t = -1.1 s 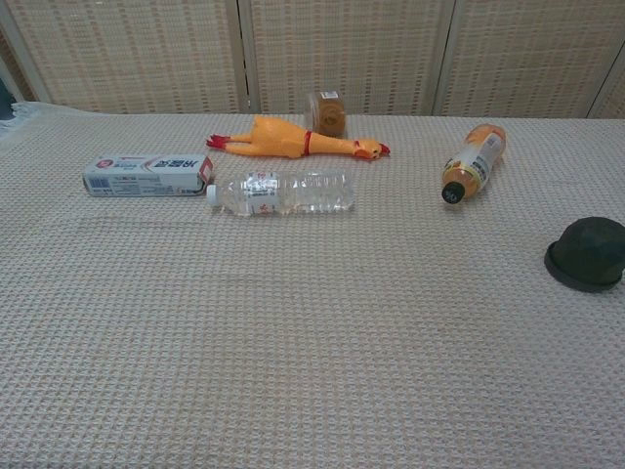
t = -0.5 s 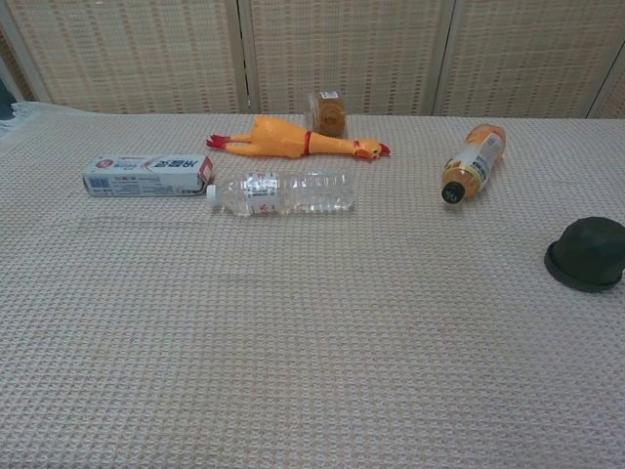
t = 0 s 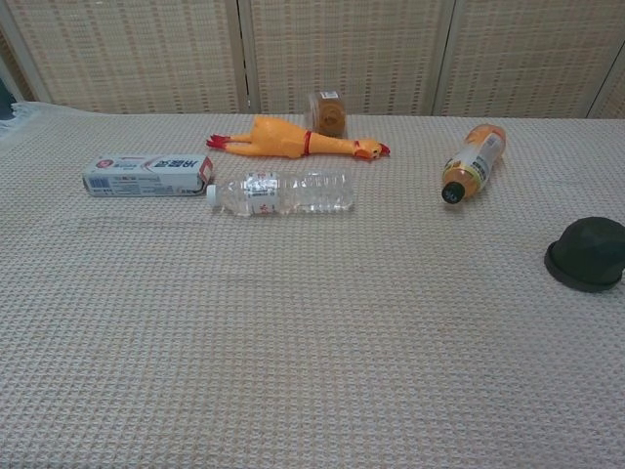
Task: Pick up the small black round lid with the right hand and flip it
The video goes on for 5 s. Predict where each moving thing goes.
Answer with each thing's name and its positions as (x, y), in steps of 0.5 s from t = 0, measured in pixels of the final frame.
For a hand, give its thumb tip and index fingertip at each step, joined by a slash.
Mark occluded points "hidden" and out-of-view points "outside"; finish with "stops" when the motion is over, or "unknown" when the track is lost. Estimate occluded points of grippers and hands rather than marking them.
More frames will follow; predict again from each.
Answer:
black dome-shaped dice cup lid: (591, 250) (591, 250) (591, 250) (590, 251) (593, 250) (588, 223) (600, 206) (623, 210) (611, 204) (595, 178) (612, 222)
black round dice tray: (584, 266) (584, 266) (584, 266) (583, 265) (588, 263) (581, 233) (595, 214) (623, 217) (601, 211) (573, 186) (604, 231)
right robot hand: outside (623, 236)/(574, 177) (622, 271)/(540, 203) (611, 278)/(546, 226) (614, 277)/(558, 235) (610, 249)/(556, 205) (614, 233)/(571, 183) (623, 236)/(603, 186) (617, 233)/(589, 179) (609, 210)/(555, 149) (623, 248)/(581, 199)

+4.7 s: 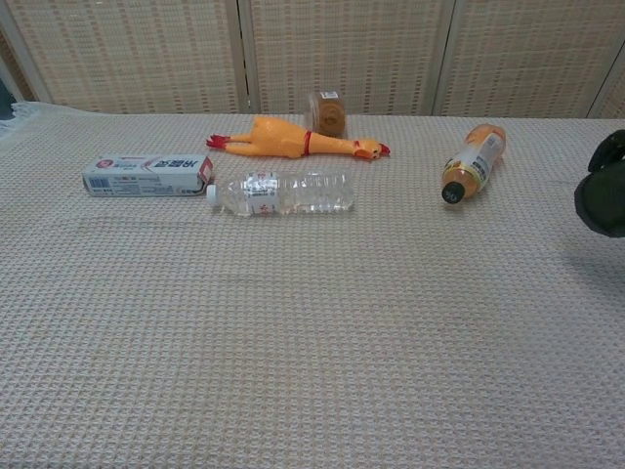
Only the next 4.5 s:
black dome-shaped dice cup lid: (620, 196) (607, 238) (601, 263) (596, 261) (594, 256) (591, 254) (590, 243) hidden hidden hidden
black round dice tray: (612, 203) (599, 250) (593, 275) (589, 275) (587, 273) (584, 271) stops
right robot hand: (623, 223)/(590, 170) (623, 265)/(574, 219) (623, 289)/(567, 246) (620, 291)/(558, 229) (623, 268)/(557, 200) (623, 265)/(565, 220) (623, 257)/(570, 214) outside outside outside

